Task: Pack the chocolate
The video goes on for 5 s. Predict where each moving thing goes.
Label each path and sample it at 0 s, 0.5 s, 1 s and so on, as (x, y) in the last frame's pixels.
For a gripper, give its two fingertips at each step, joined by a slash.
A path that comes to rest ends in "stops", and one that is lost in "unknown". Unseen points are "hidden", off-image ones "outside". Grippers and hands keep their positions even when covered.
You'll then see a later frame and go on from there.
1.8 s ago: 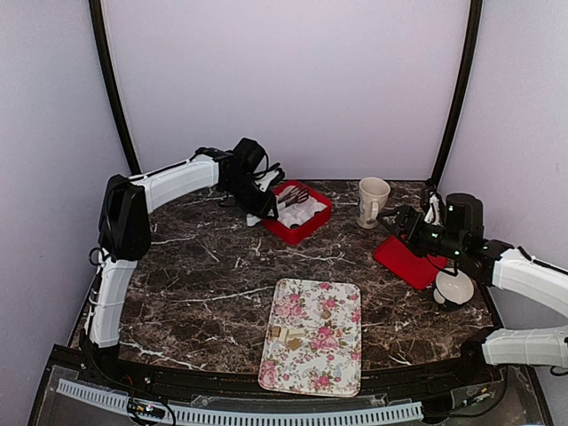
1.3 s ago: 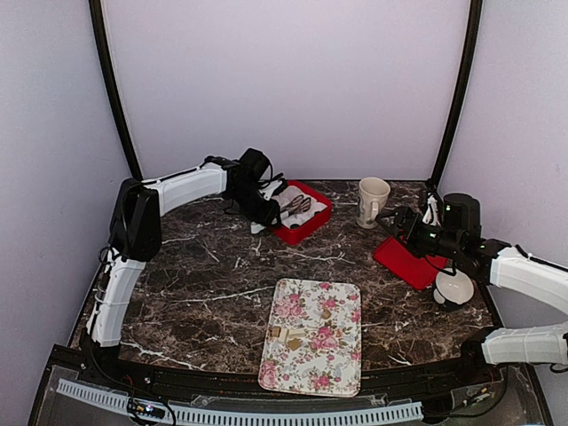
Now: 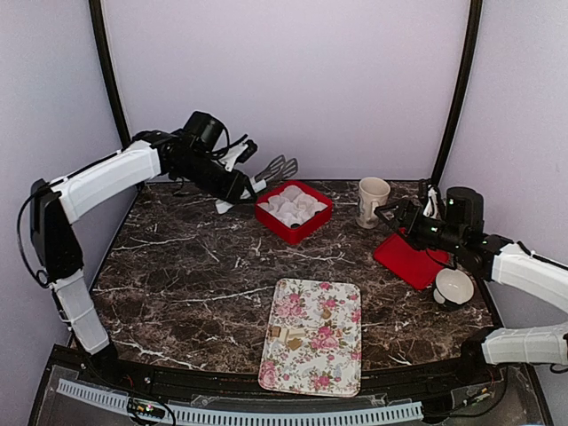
metal tongs with white handle: (257, 185) (242, 294) (243, 324) (250, 325) (255, 327) (258, 330) (257, 329) (257, 322) (255, 321) (254, 323) (258, 297)
white chocolate piece: (296, 332) (296, 332) (296, 332) (296, 332) (296, 332) (296, 332) (296, 331) (296, 330) (295, 330) (294, 329) (297, 297)
robot's left gripper: (247, 198)/(257, 202) (226, 300)/(234, 311) (227, 326)/(232, 338) (235, 328)/(240, 340) (240, 330)/(244, 342) (242, 334)/(245, 345) (242, 330)/(245, 342) (245, 319)/(249, 333) (239, 319)/(243, 334) (239, 324)/(241, 336) (245, 313)/(248, 322)
robot's right gripper: (376, 210)/(393, 226) (380, 215)/(396, 229) (385, 220)/(401, 234) (388, 221)/(403, 235) stops

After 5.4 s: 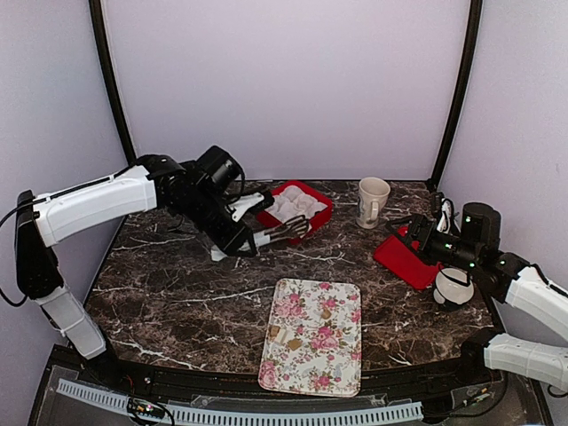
metal tongs with white handle: (261, 238) (261, 199) (262, 208) (263, 211) (265, 214) (267, 211) (250, 175) (234, 232) (224, 303) (228, 348) (232, 352)
white chocolate piece: (299, 228) (288, 186) (284, 198) (284, 203) (286, 206) stops
robot's left gripper: (248, 248)/(254, 254) (259, 211)/(266, 213) (254, 217)/(261, 219) (255, 220)/(262, 222) (257, 224)/(264, 226) (257, 223)/(266, 225) (238, 183)/(247, 185) (223, 243)/(231, 250) (207, 312)/(213, 324) (210, 350)/(217, 363) (214, 354)/(221, 367)

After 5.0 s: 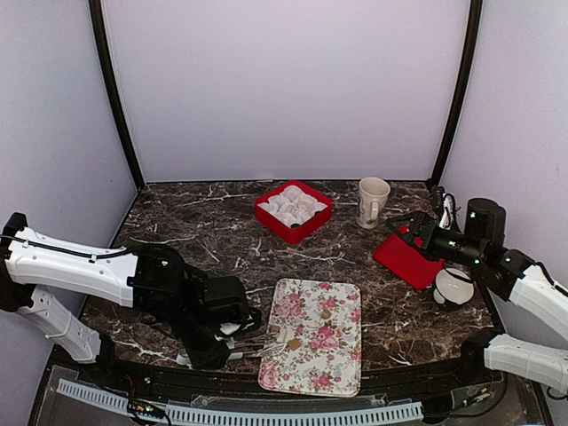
metal tongs with white handle: (232, 352) (239, 351) (242, 342) (247, 307) (253, 262) (259, 217) (255, 204) (256, 208) (257, 214) stops
white chocolate piece: (282, 335) (287, 335) (287, 330) (288, 295) (289, 248) (291, 202) (279, 193) (279, 198) (280, 205) stops
robot's left gripper: (214, 354)/(221, 367) (220, 352)/(228, 365) (225, 340)/(233, 353) (235, 339)/(243, 351) (242, 325)/(249, 333) (250, 237)/(257, 240) (246, 214)/(253, 215) (248, 218)/(255, 219) (250, 225)/(257, 226) stops

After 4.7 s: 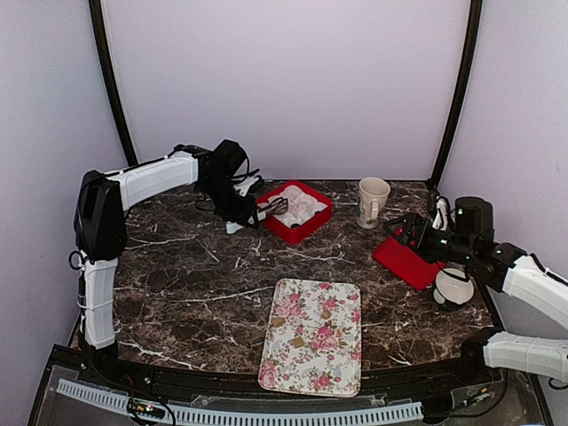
metal tongs with white handle: (257, 215) (255, 217) (253, 219) (256, 284) (270, 316) (279, 318) (283, 308) (275, 248) (267, 198) stops
round caramel chocolate: (326, 314) (326, 314) (326, 314) (326, 314) (326, 314) (325, 314) (323, 301) (313, 232) (291, 181) (290, 183) (292, 190)
robot's left gripper: (249, 226)/(257, 228) (248, 226)/(257, 228) (240, 222)/(250, 225) (238, 297)/(245, 306) (255, 325)/(262, 335) (267, 325)/(275, 335) (270, 323)/(275, 331) (263, 258)/(270, 262) (260, 204)/(268, 205) (266, 208)/(273, 209) (265, 214)/(272, 215)
robot's right gripper: (385, 225)/(405, 240) (386, 224)/(406, 239) (384, 223)/(403, 238) (380, 206)/(395, 226) (385, 200)/(392, 226) (388, 201)/(393, 228) (388, 201)/(394, 228) (389, 202)/(395, 228) (388, 204)/(395, 230) (386, 208)/(395, 234) (385, 210)/(394, 236)

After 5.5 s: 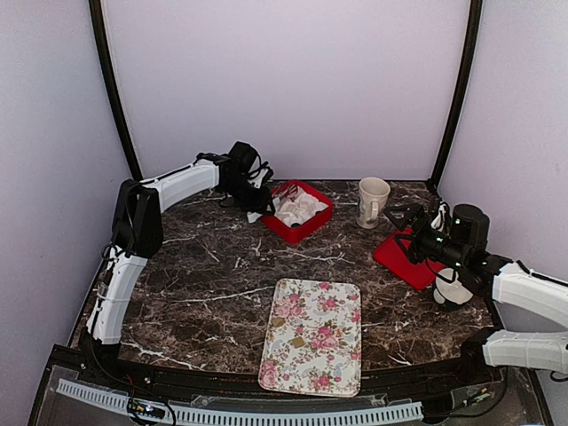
metal tongs with white handle: (273, 202) (266, 183) (245, 206) (249, 287) (243, 328) (246, 347) (249, 348) (255, 324) (265, 253) (265, 207) (258, 201)
square caramel chocolate: (297, 342) (297, 342) (297, 342) (297, 342) (297, 342) (297, 342) (297, 342) (300, 315) (305, 239) (289, 192) (276, 188)
robot's left gripper: (264, 212)/(274, 213) (259, 198)/(268, 199) (235, 211)/(244, 214) (234, 297)/(242, 307) (225, 331)/(231, 345) (228, 349)/(233, 363) (233, 350)/(238, 364) (241, 342)/(246, 352) (252, 255)/(260, 261) (256, 217)/(264, 220) (250, 211)/(258, 213)
robot's right gripper: (385, 210)/(394, 236) (383, 208)/(395, 232) (380, 211)/(397, 231) (381, 229)/(399, 245) (387, 236)/(405, 251) (386, 241)/(404, 256) (386, 246)/(404, 260) (385, 248)/(404, 262) (383, 251)/(402, 264) stops

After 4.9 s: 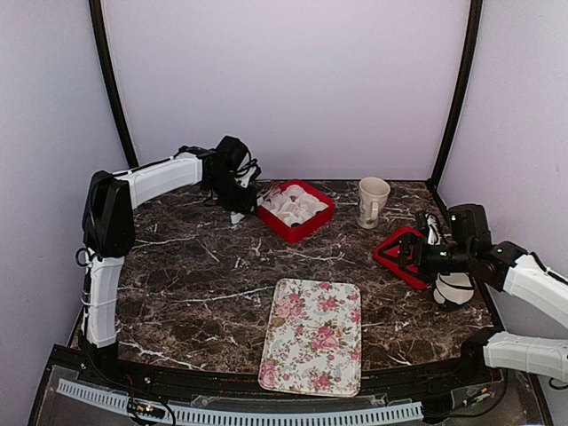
metal tongs with white handle: (257, 202) (263, 200) (264, 203) (264, 201) (256, 199) (241, 229) (235, 293) (236, 317) (237, 323) (239, 324) (245, 319)
square caramel chocolate: (275, 189) (280, 188) (281, 196) stops
square caramel chocolate: (278, 322) (278, 322) (278, 322) (278, 322) (278, 322) (278, 322) (278, 322) (278, 322) (278, 322) (281, 319) (287, 312)
robot's left gripper: (249, 212)/(257, 214) (255, 211)/(263, 212) (256, 215)/(264, 216) (255, 212)/(264, 213) (245, 200)/(255, 201) (231, 254)/(240, 262) (219, 304)/(226, 315) (220, 323)/(227, 334) (220, 327)/(228, 338) (222, 331)/(228, 340) (236, 305)/(242, 313)

